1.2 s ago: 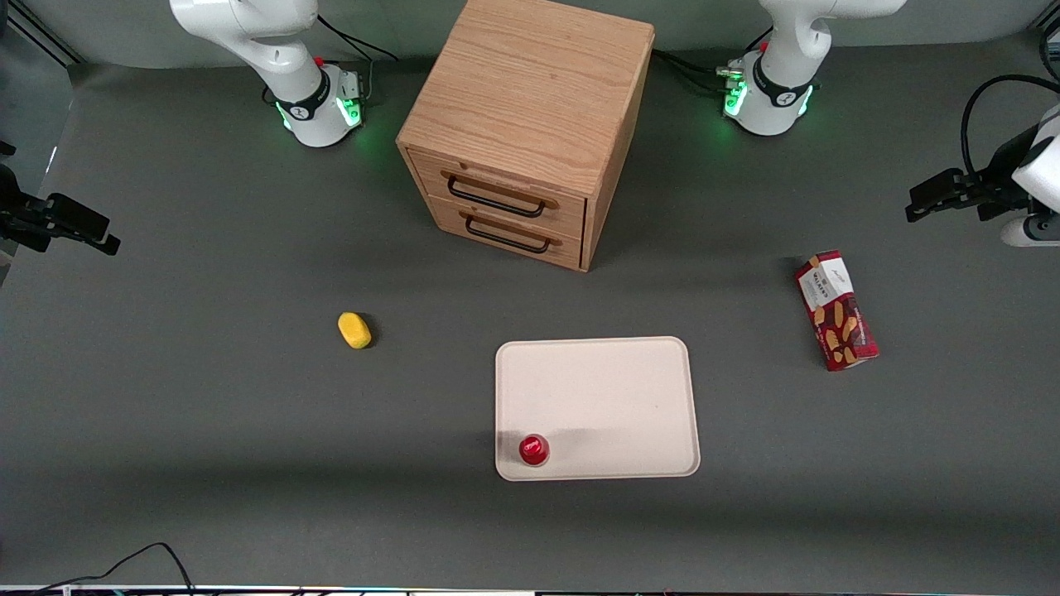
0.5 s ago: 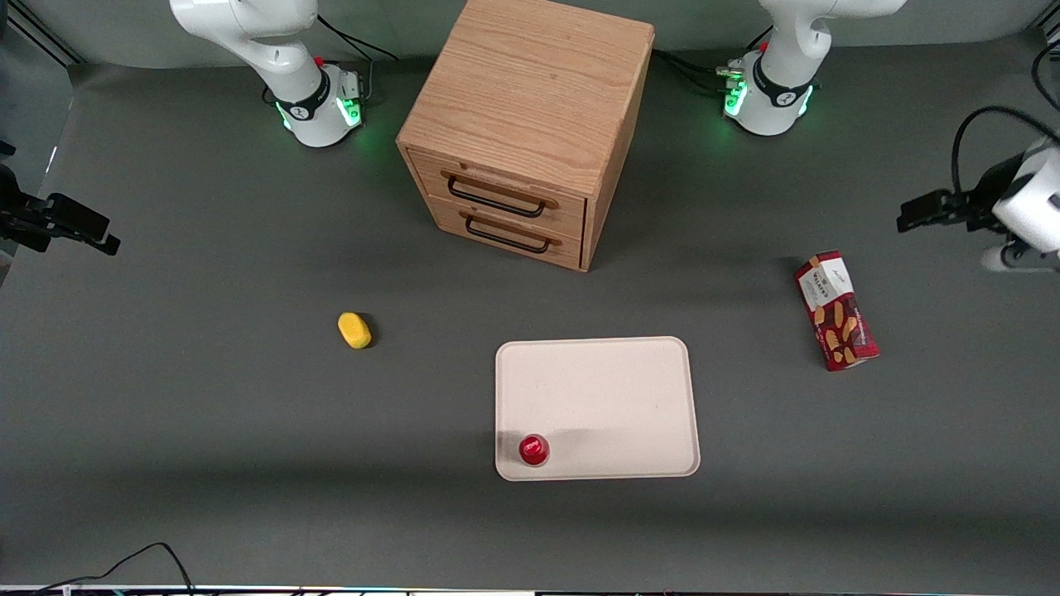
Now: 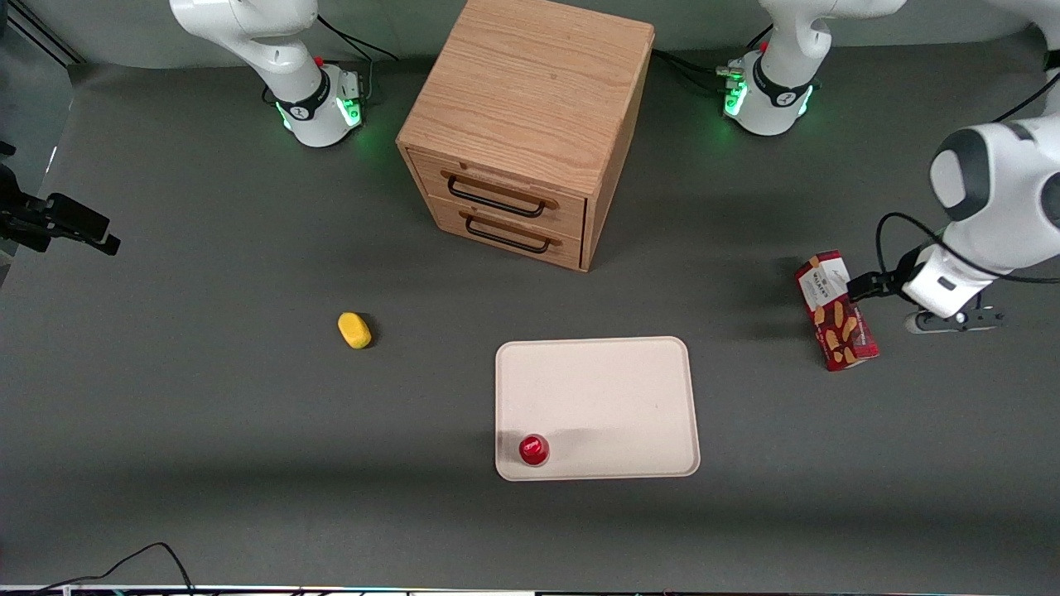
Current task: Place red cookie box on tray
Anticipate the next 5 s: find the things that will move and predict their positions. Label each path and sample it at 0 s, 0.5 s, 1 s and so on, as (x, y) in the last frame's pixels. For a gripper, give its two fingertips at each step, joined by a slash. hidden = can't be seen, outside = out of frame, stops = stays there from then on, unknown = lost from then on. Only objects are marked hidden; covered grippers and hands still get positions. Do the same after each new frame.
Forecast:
red cookie box: (836, 311) (836, 311) (834, 305) (841, 279) (788, 290) (707, 330) (684, 348) (662, 367) (644, 381) stops
gripper: (853, 298)/(904, 294) (826, 325)/(869, 321) (834, 321)/(843, 320) (842, 287)/(846, 286) (817, 278)/(821, 277) (701, 360)/(705, 358) (661, 381)/(664, 379) (648, 391)/(652, 389) (650, 394)/(684, 378) (716, 330)/(772, 312) (822, 270)/(883, 260)

